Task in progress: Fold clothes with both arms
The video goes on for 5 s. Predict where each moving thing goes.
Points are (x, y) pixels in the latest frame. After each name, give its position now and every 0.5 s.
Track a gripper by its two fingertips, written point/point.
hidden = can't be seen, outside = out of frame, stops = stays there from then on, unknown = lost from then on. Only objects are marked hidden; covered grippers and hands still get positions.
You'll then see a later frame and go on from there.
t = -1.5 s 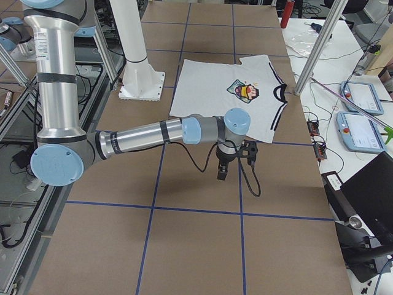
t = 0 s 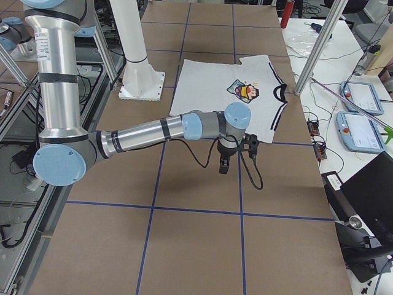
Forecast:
robot's right gripper: (223, 152)/(222, 171) (223, 150)/(222, 169) (223, 150)/(222, 168) (224, 148)/(222, 166) (237, 136)/(236, 153) (261, 130)/(261, 145) (271, 130)/(270, 143) (275, 131)/(272, 143) (273, 135)/(269, 146) (271, 139)/(270, 145) (271, 140)/(271, 140)

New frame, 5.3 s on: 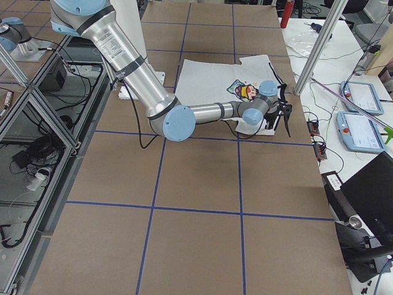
robot's left gripper: outside outside outside outside (246, 3)/(245, 8) (254, 38)/(254, 42) (263, 48)/(263, 52) (263, 54)/(263, 57) (263, 55)/(263, 57) (264, 56)/(264, 56) (265, 60)/(265, 60)
robot's right gripper: (271, 127)/(271, 127) (267, 103)/(267, 103) (274, 104)/(274, 105) (276, 98)/(273, 105) (273, 90)/(269, 102) (263, 93)/(259, 106) (253, 99)/(248, 114) (250, 104)/(245, 119) (249, 105)/(245, 120) stops

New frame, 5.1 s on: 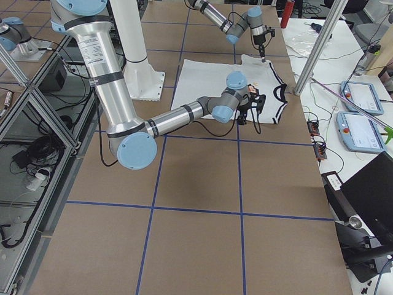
robot's left gripper: (264, 63)/(264, 63) (266, 72)/(266, 72) (267, 73)/(268, 73) (267, 69)/(268, 72) (252, 59)/(253, 62) (232, 46)/(232, 47) (223, 40)/(222, 42) (221, 41)/(219, 42) stops
robot's right gripper: (250, 108)/(245, 123) (250, 110)/(245, 124) (251, 110)/(246, 125) (248, 107)/(243, 121) (225, 96)/(218, 108) (199, 92)/(190, 103) (183, 99)/(173, 108) (180, 105)/(170, 114) (178, 107)/(167, 115) (176, 110)/(167, 116) (175, 111)/(167, 116)

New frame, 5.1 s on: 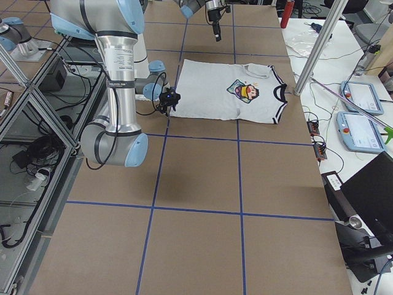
robot's left gripper: (220, 41)/(218, 42) (220, 41)/(218, 42) (214, 44)/(214, 45) (193, 53)/(195, 55) (184, 56)/(187, 60) (185, 55)/(188, 60) (185, 56)/(189, 62) (184, 58)/(187, 63) (185, 59)/(187, 62) (185, 60)/(185, 61) (183, 55)/(183, 55)
robot's right gripper: (175, 111)/(167, 116) (171, 114)/(171, 114) (171, 110)/(171, 110) (169, 105)/(169, 105) stops

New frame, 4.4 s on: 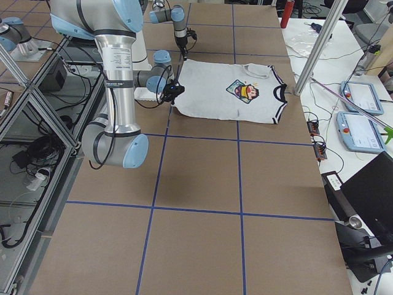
white printed T-shirt: (228, 92) (225, 91) (221, 91) (225, 91) (234, 92) (241, 93) (243, 94) stops
robot's left gripper: (186, 61)/(186, 61) (184, 56)/(184, 56) (180, 51)/(180, 51) (184, 48)/(184, 48) (213, 49)/(213, 49) (234, 46)/(234, 46) (248, 49)/(248, 49) (257, 58)/(257, 58) (259, 59)/(260, 60) (261, 54)/(262, 57) (257, 52)/(258, 55)
robot's right gripper: (173, 104)/(173, 104) (172, 105)/(172, 105) (164, 106)/(164, 107) (174, 103)/(174, 103) (212, 101)/(212, 101) (244, 104)/(244, 104) (257, 109)/(257, 109) (263, 116)/(263, 116) (267, 118)/(266, 119) (267, 110)/(263, 115) (238, 112)/(233, 118)

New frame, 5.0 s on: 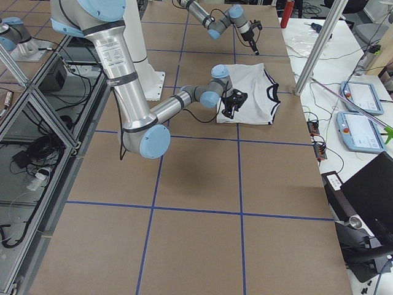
white printed T-shirt: (246, 94) (246, 94) (246, 94) (239, 95) (225, 98) (211, 101) (199, 103) (189, 105) stops
robot's left gripper: (257, 52)/(258, 55) (257, 51)/(258, 54) (257, 51)/(257, 54) (255, 50)/(256, 53) (253, 50)/(254, 52) (246, 48)/(247, 49) (235, 48)/(236, 48) (214, 53)/(217, 53) (200, 61)/(203, 63) (196, 66)/(199, 70) (196, 69)/(199, 72)
robot's right gripper: (238, 112)/(233, 118) (226, 115)/(220, 122) (222, 117)/(216, 123) (219, 119)/(219, 120) (214, 114)/(214, 114) (186, 101)/(186, 101) (146, 97)/(146, 97) (160, 94)/(153, 98) (195, 85)/(183, 94) (207, 91)/(196, 101) (208, 93)/(198, 102)

